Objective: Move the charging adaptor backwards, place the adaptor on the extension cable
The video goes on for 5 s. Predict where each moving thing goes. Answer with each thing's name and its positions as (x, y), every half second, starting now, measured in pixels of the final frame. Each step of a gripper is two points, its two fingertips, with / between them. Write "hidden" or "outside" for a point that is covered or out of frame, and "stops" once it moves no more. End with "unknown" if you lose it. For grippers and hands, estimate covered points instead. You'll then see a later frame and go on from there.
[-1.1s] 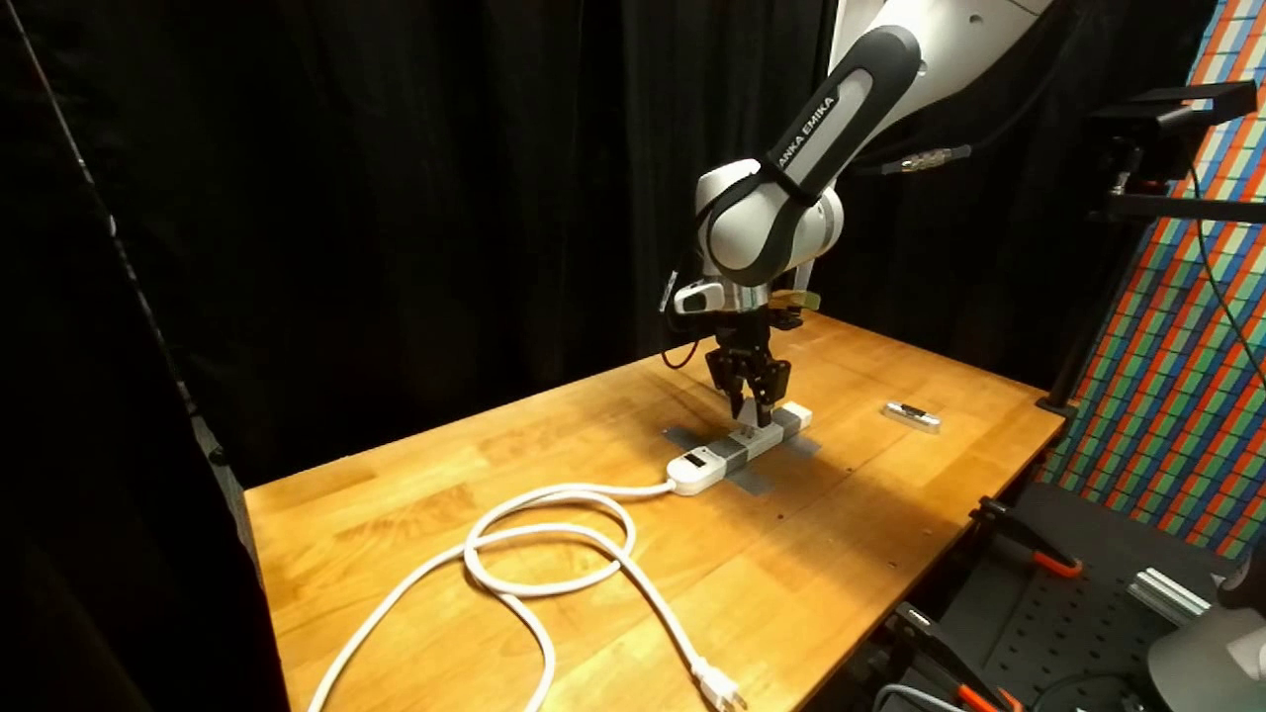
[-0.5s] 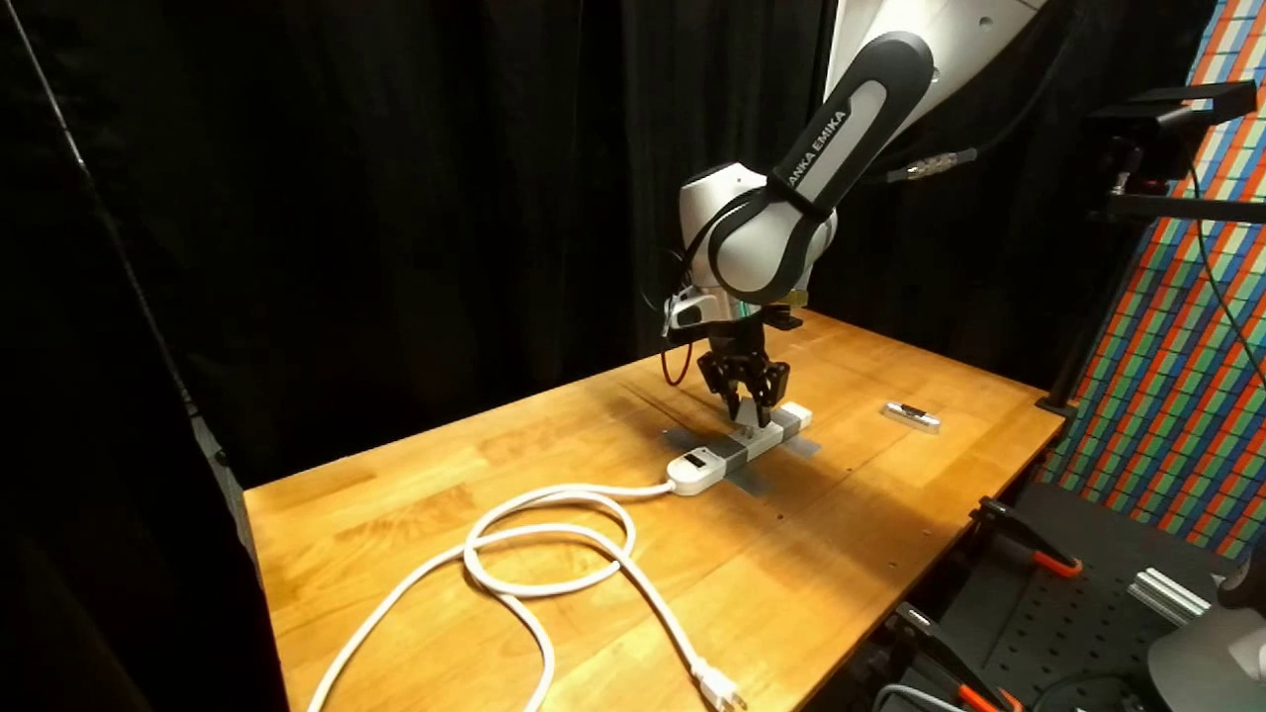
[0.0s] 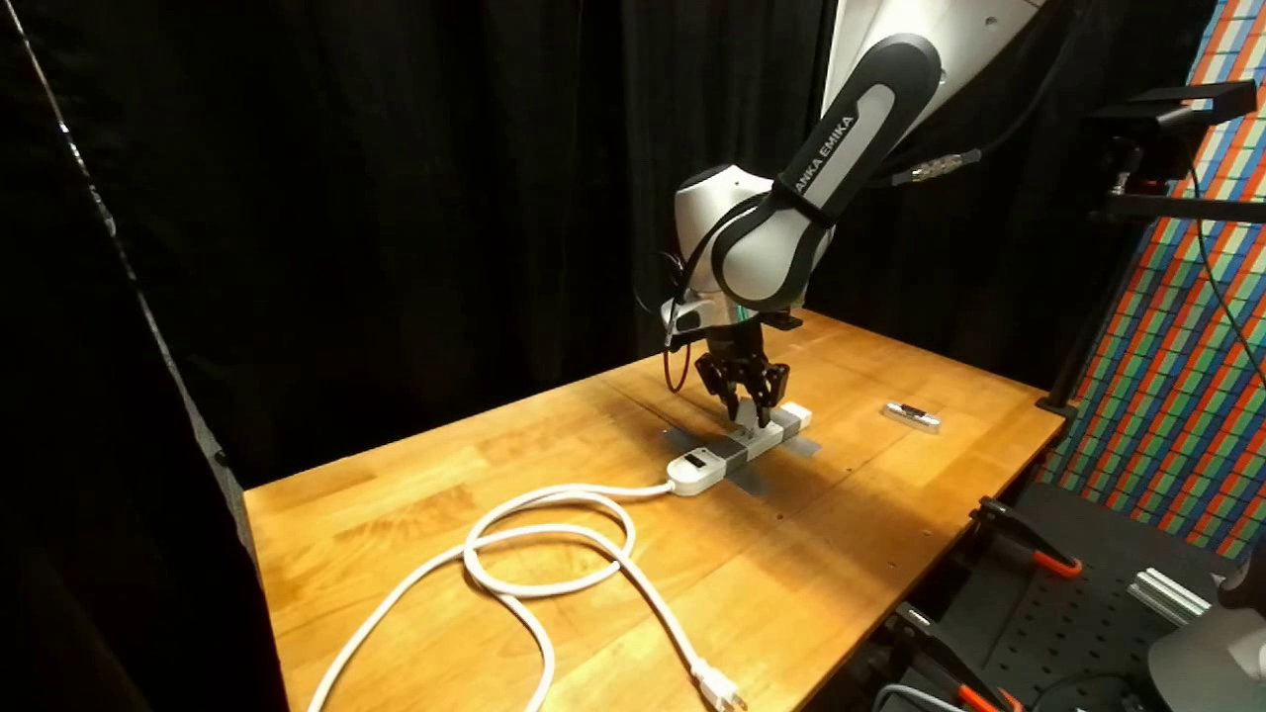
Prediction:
gripper: (737, 418)/(763, 423) (736, 418)/(762, 424) (735, 418)/(762, 426) (727, 431)/(754, 440) (744, 476)/(771, 488) (733, 475)/(759, 489) (699, 420)/(723, 437) (714, 371)/(734, 389) (732, 376)/(750, 392) (737, 385)/(750, 396) (745, 387)/(749, 390)

